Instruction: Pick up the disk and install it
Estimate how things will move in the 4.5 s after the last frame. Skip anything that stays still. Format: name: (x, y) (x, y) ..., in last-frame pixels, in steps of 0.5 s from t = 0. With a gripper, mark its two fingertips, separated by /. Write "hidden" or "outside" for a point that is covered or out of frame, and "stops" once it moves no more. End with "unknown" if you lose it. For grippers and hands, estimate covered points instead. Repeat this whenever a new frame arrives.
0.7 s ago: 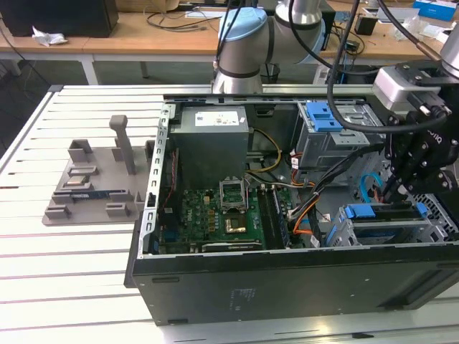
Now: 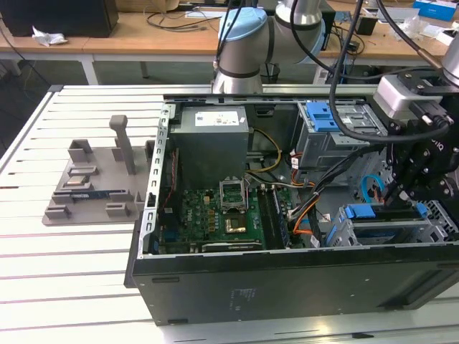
gripper: (392, 199)/(394, 203) (391, 201)/(393, 204) (391, 201)/(393, 205) (393, 194)/(398, 202) (398, 187)/(404, 195) (406, 176)/(412, 184) (415, 165)/(421, 173) (420, 158)/(427, 166) (425, 151)/(432, 160) (426, 150)/(433, 158)

